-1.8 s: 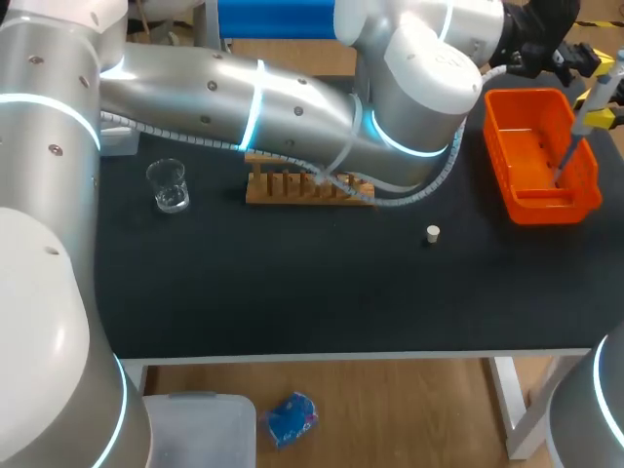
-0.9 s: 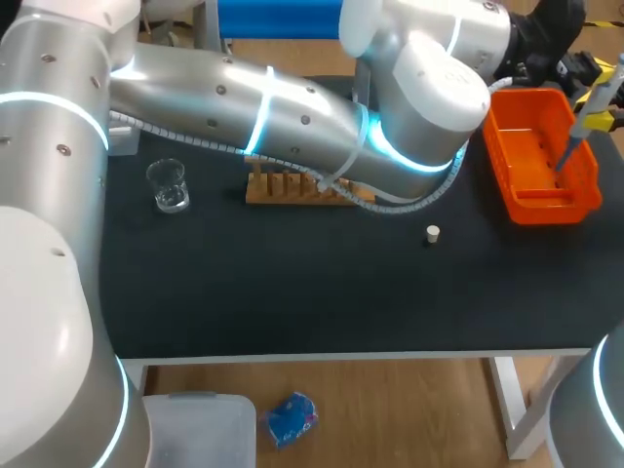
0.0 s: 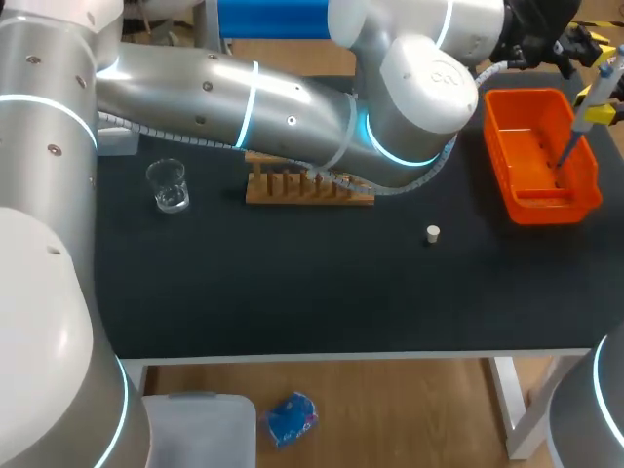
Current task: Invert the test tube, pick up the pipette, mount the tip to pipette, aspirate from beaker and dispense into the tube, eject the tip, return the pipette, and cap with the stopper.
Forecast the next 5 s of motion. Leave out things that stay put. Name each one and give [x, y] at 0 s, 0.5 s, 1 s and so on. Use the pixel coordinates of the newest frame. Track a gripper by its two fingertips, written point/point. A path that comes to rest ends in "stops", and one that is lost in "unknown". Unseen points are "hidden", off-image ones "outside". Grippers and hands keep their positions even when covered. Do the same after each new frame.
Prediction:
robot's left gripper: [611, 44]/[614, 49] [588, 39]/[611, 69] [575, 61]/[603, 96] [532, 108]/[561, 142] [523, 117]/[554, 151] [467, 152]/[502, 177] [458, 148]/[487, 174] [475, 134]/[480, 172] [470, 151]/[468, 188] [430, 185]/[444, 227] [387, 166]/[412, 209]

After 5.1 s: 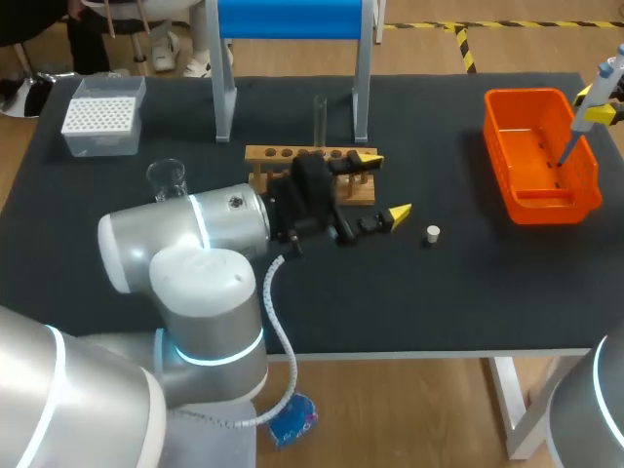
grey and blue pipette: [593, 100] [593, 100] [593, 100] [593, 100] [591, 99] [572, 98] [515, 110] [457, 122] [430, 145] [386, 161] [376, 159]
robot's left gripper: [385, 163]/[410, 206] [374, 135]/[396, 178] [374, 128]/[394, 165] [373, 133]/[394, 172] stops
robot's right gripper: [582, 113]/[574, 103] [581, 113]/[574, 103] [581, 113]/[574, 103] [581, 113]/[574, 103] [581, 113]/[574, 103] [563, 106]/[555, 97] [483, 127]/[477, 116] [439, 137]/[434, 126] [410, 166]/[405, 156] [366, 175]/[362, 164] [356, 173]/[353, 161]

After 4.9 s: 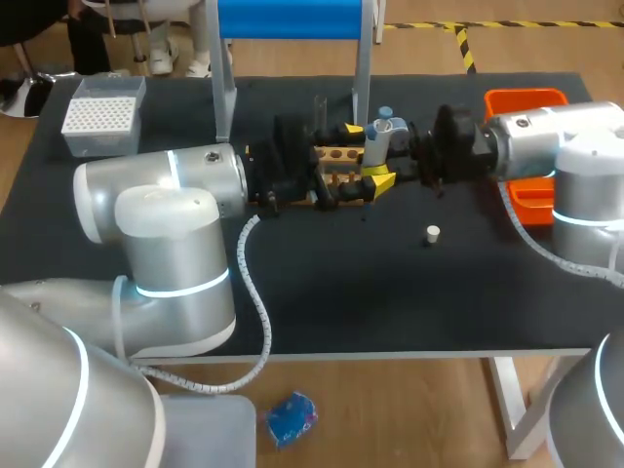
grey and blue pipette: [376, 159] [377, 160] [377, 161] [378, 162] [378, 164] [379, 165] [379, 165] [379, 165] [379, 165] [379, 165] [357, 152]
robot's left gripper: [373, 135]/[394, 174] [374, 136]/[394, 173] [379, 146]/[385, 158] stops
robot's right gripper: [357, 173]/[353, 161] [356, 173]/[352, 161] [357, 175]/[353, 164] [360, 179]/[354, 158] [397, 182]/[388, 143] [427, 162]/[425, 124] [426, 143]/[428, 106] [383, 63]/[391, 31] [338, 55]/[350, 26] [327, 54]/[340, 26] [326, 54]/[340, 26]

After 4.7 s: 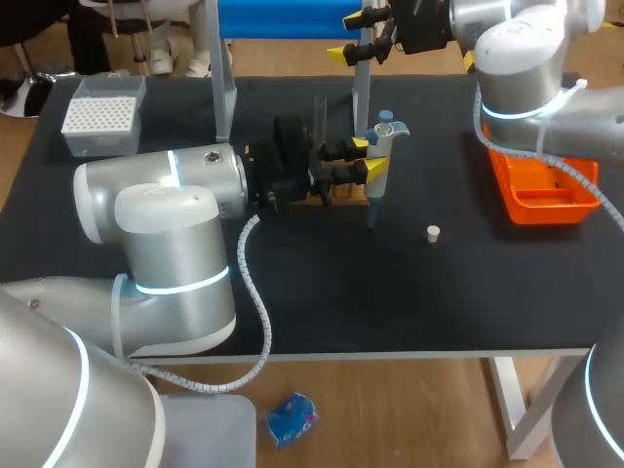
grey and blue pipette: [379, 165] [342, 143] [306, 121] [242, 96] [206, 85] [207, 78] [215, 61] [222, 45] [229, 39] [232, 36] [235, 36]
robot's left gripper: [381, 149]/[386, 159] [374, 146]/[380, 156] [311, 107]/[319, 117] [230, 75]/[238, 84] [206, 69]/[213, 78] [196, 61]/[203, 69] [215, 29]/[224, 34] [220, 21]/[230, 25] [228, 13]/[239, 16] stops

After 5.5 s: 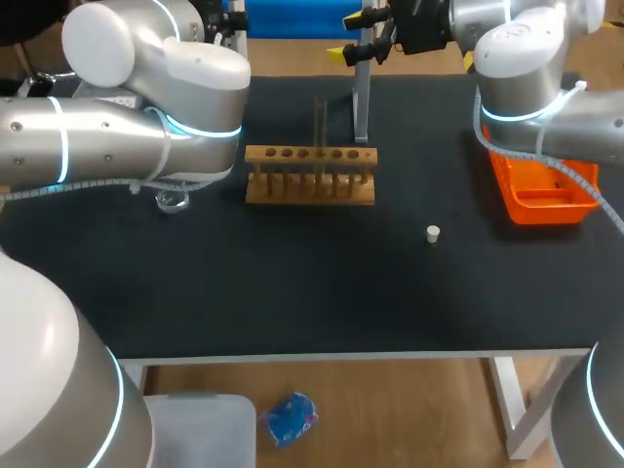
robot's left gripper: [232, 15]/[243, 16] [229, 14]/[241, 14] [230, 20]/[242, 20] [231, 18]/[242, 17] [230, 17]/[241, 17] [231, 19]/[243, 19] [234, 22]/[246, 22] [223, 20]/[264, 18] [225, 12]/[267, 10] outside outside/[253, 12]

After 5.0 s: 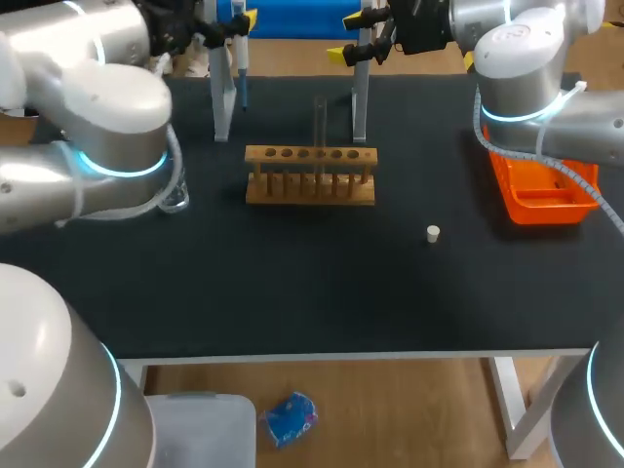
robot's left gripper: outside/[253, 12] [227, 54]/[246, 90] [244, 70]/[264, 101] [260, 74]/[284, 104] stops
robot's right gripper: [326, 54]/[340, 27] [326, 54]/[340, 27] [326, 54]/[340, 27] [326, 54]/[340, 27] [326, 54]/[340, 27] [356, 79]/[370, 51] [441, 172]/[454, 139] [489, 249]/[496, 213] [464, 257]/[471, 220] [443, 254]/[449, 219] [433, 253]/[439, 218]

